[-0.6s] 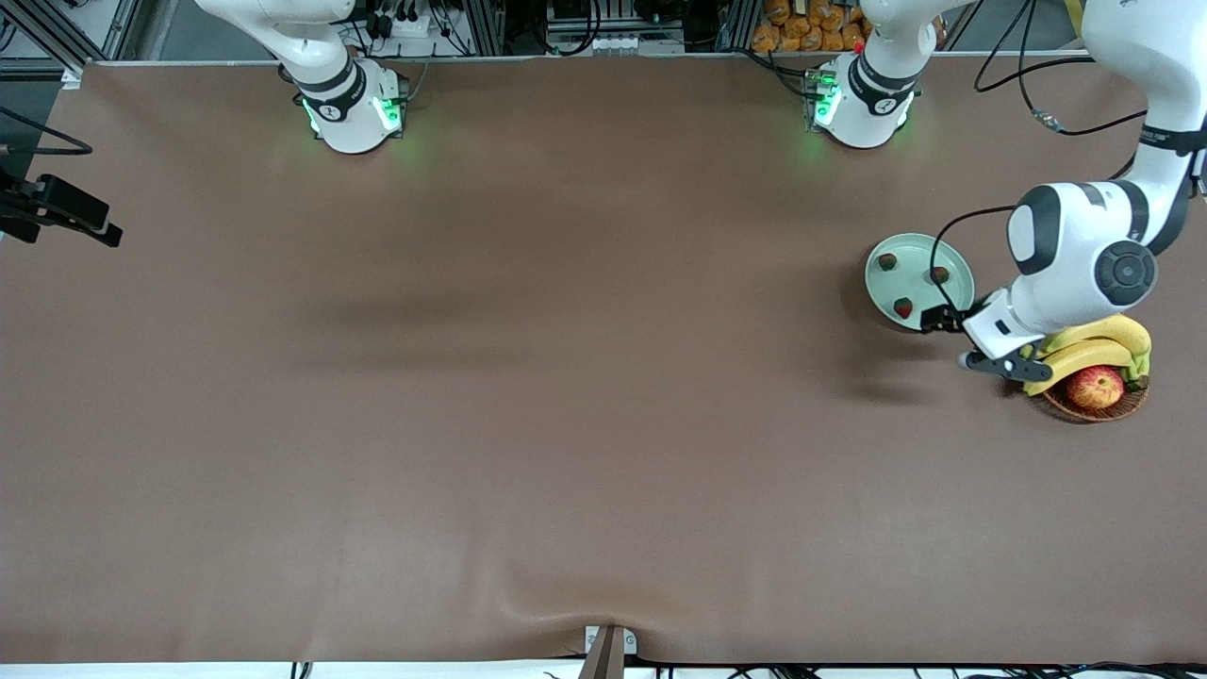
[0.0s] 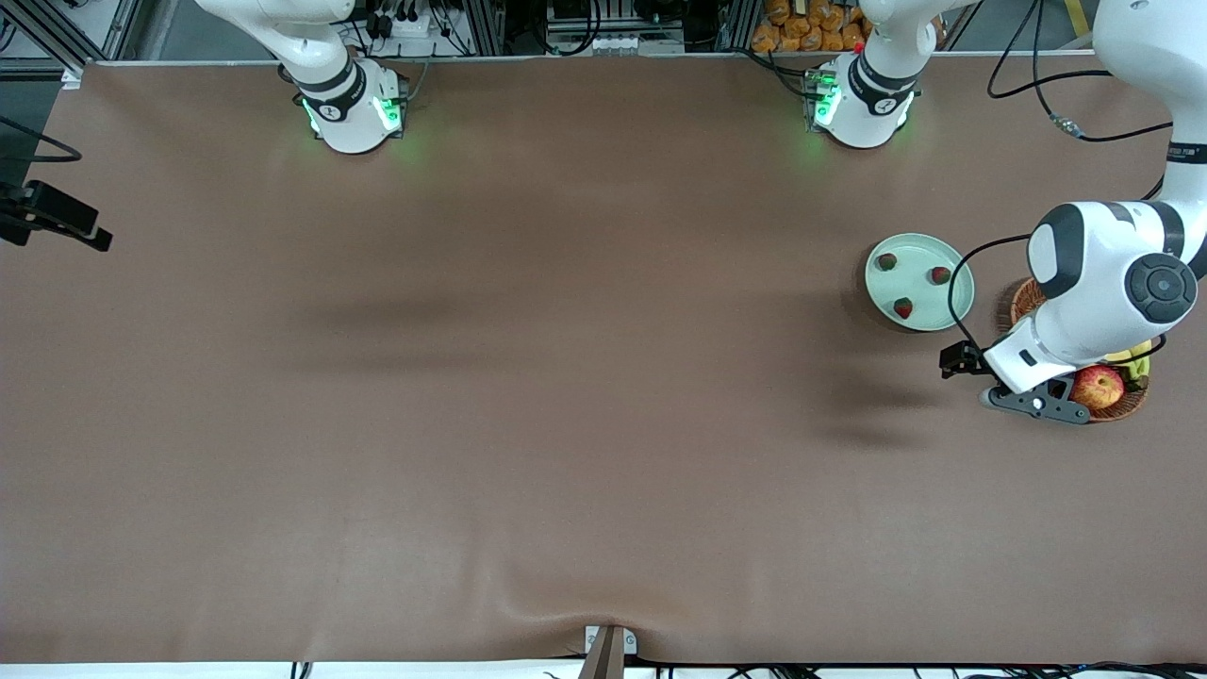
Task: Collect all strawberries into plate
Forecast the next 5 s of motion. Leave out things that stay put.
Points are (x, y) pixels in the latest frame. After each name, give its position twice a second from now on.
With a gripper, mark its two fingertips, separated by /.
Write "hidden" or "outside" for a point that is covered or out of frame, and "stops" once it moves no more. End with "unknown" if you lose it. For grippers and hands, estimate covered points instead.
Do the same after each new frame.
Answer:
robot's left gripper: (948, 375)/(1004, 387) (945, 394)/(1003, 408) (942, 409)/(1006, 426) (969, 398)/(1039, 413) (1033, 334)/(1119, 348) (1075, 284)/(1169, 296) (1090, 284)/(1184, 295) (1111, 284)/(1205, 292) (1112, 282)/(1205, 290) (1071, 274)/(1158, 279) (1069, 276)/(1156, 278)

